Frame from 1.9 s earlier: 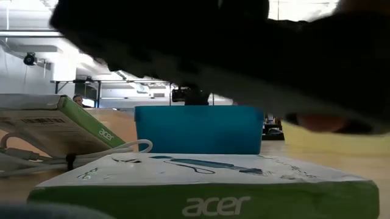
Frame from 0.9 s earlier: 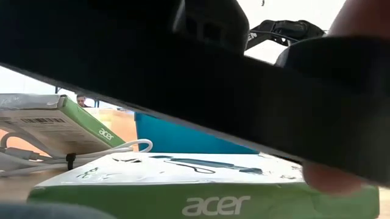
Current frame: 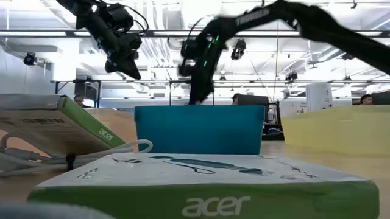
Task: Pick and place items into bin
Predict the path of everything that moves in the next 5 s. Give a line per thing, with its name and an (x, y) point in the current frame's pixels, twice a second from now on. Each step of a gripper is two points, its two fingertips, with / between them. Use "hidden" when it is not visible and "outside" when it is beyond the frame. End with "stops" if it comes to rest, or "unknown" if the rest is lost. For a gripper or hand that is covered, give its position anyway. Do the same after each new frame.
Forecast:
white and green Acer box: (204, 182) (204, 182) (204, 182) (204, 182) (204, 182) (204, 182) (201, 182) (196, 182) (208, 179) (217, 176) (217, 176)
white and green Acer box: (49, 125) (49, 125) (49, 125) (49, 125) (49, 125) (49, 125) (51, 127) (56, 131) (83, 141) (105, 151) (107, 155)
robot's left gripper: (137, 76)/(137, 76) (137, 77)/(137, 77) (134, 70)/(134, 70) (116, 54)/(116, 54) (13, 75)/(13, 75) outside outside outside outside (2, 97)/(2, 97) (45, 56)/(45, 56)
robot's right gripper: (190, 105)/(193, 107) (211, 100)/(210, 107) (235, 83)/(228, 90) (260, 73)/(241, 77) (197, 82)/(186, 82) (137, 120)/(135, 109) (64, 116)/(80, 99) (66, 143)/(79, 120) (78, 146)/(87, 125) (121, 111)/(121, 111) (130, 91)/(130, 91)

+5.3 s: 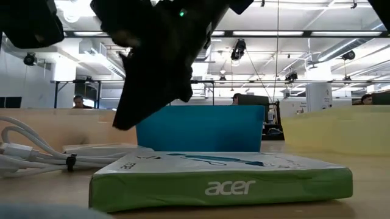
white and green Acer box: (217, 176) (217, 176) (256, 183) (256, 183) (257, 183) (267, 187) stops
white and green Acer box: (107, 155) (112, 153) (130, 159) (130, 159) (133, 159) (125, 161) (121, 162) stops
bundled white cable: (61, 155) (63, 155) (85, 162) (85, 162) (85, 162) (81, 164) stops
robot's left gripper: (49, 21)/(49, 21) (34, 1)/(34, 1) (35, 47)/(35, 47) (62, 125)/(62, 125) (77, 122)/(77, 122) (72, 155)/(72, 155) (70, 137)/(70, 137) (45, 81)/(44, 79) outside outside outside
robot's right gripper: (118, 128)/(118, 128) (120, 159)/(120, 159) (165, 97)/(165, 97) (181, 130)/(181, 130) (183, 149)/(183, 149) (165, 146)/(165, 146) (162, 85)/(162, 85) (267, 3)/(252, 16) (248, 14)/(223, 41) (365, 6)/(313, 20) outside/(357, 15)

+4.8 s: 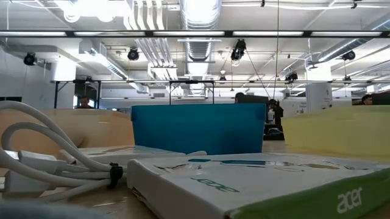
braided grey cable: (43, 214) (43, 214) (64, 181) (62, 184) (62, 184) (58, 187) hidden hidden hidden hidden hidden
robot's left gripper: outside outside outside outside outside outside outside (80, 53)/(80, 53) (96, 78)/(108, 72) (34, 29)/outside (54, 76)/(66, 48)
robot's right gripper: outside/(351, 4) outside/(360, 34) outside/(365, 39) outside/(367, 41) outside/(367, 45) outside/(368, 47) outside/(375, 53) (378, 32)/(371, 37) (335, 51)/(331, 51) outside/(369, 75) outside

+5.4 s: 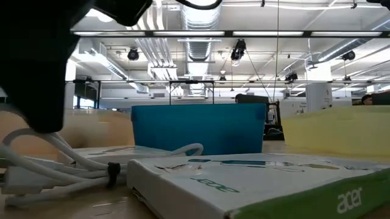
white and green Acer box: (269, 188) (282, 191) (286, 192) (286, 192) (286, 192) (286, 192) (282, 193) (261, 194) (245, 186) (215, 156) (184, 127)
bundled white cable: (80, 169) (99, 60) hidden hidden hidden hidden hidden hidden hidden hidden hidden
robot's left gripper: (44, 113)/(47, 106) (53, 9)/(53, 9) (73, 60)/(73, 60) (105, 62)/(114, 55) (189, 3)/(189, 2) (217, 77)/(217, 77) (189, 89)/(189, 89) (198, 167)/(199, 166) (217, 101)/(217, 101) (173, 139)/(173, 139) (158, 166)/(158, 166)
robot's right gripper: outside outside outside/(379, 75) outside outside outside outside (317, 147)/(316, 147) outside (353, 203)/(353, 203) (293, 184)/(293, 184)

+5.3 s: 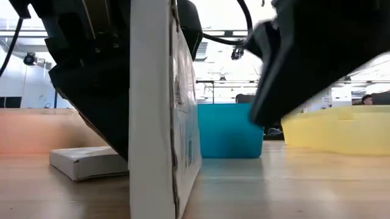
white and green Acer box: (166, 109) (186, 108) (206, 107) (220, 106) (228, 106) (201, 105) (256, 103) (290, 105) (295, 109) (305, 109) (317, 109)
robot's left gripper: (163, 164)/(163, 164) (185, 151)/(185, 151) (195, 146)/(195, 146) (188, 151)/(188, 151) (189, 149)/(189, 149) (195, 143)/(195, 143) (222, 74)/(222, 74) (226, 74)/(226, 74) (234, 64)/(234, 64) (238, 67)/(238, 67) (243, 70)/(243, 70)
robot's right gripper: (259, 126)/(257, 126) (272, 74)/(235, 65) (231, 91)/(203, 75) (236, 90)/(203, 70) (234, 83)/(201, 60) (233, 79)/(200, 56) (234, 80)/(201, 58) (236, 79)/(204, 57) (267, 86)/(232, 64) (270, 83)/(234, 61) (296, 89)/(251, 67)

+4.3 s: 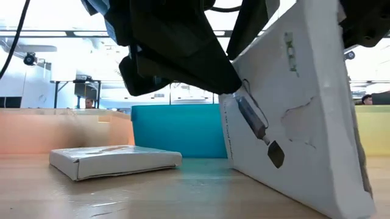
white and green Acer box: (300, 109) (312, 109) (324, 109) (334, 96) (360, 15) (358, 93) (344, 114) hidden hidden hidden hidden
white and green Acer box: (113, 161) (113, 161) (113, 161) (113, 161) (113, 161) (113, 161) (113, 161) (113, 161) (113, 161) (124, 161) (135, 160)
yellow plastic bin: (345, 130) hidden hidden (345, 130) (345, 130) (345, 130) (345, 130) (346, 129) (347, 126) (351, 128) (355, 129)
robot's left gripper: (237, 66)/(237, 66) (243, 66)/(243, 66) (240, 75)/(240, 75) (240, 71)/(240, 71) (242, 18)/(242, 18) outside (248, 1)/(248, 1) (87, 84)/(87, 84) (73, 119)/(73, 119) (77, 118)/(77, 118) (84, 145)/(84, 145)
robot's right gripper: (268, 85)/(233, 64) (272, 84)/(235, 61) (304, 96)/(256, 76) (322, 113)/(305, 108) (356, 14)/(354, 15) (335, 87)/(338, 88) (331, 91)/(347, 104) (358, 91)/(368, 103) (364, 124)/(359, 130) outside/(389, 105) (353, 37)/(348, 46)

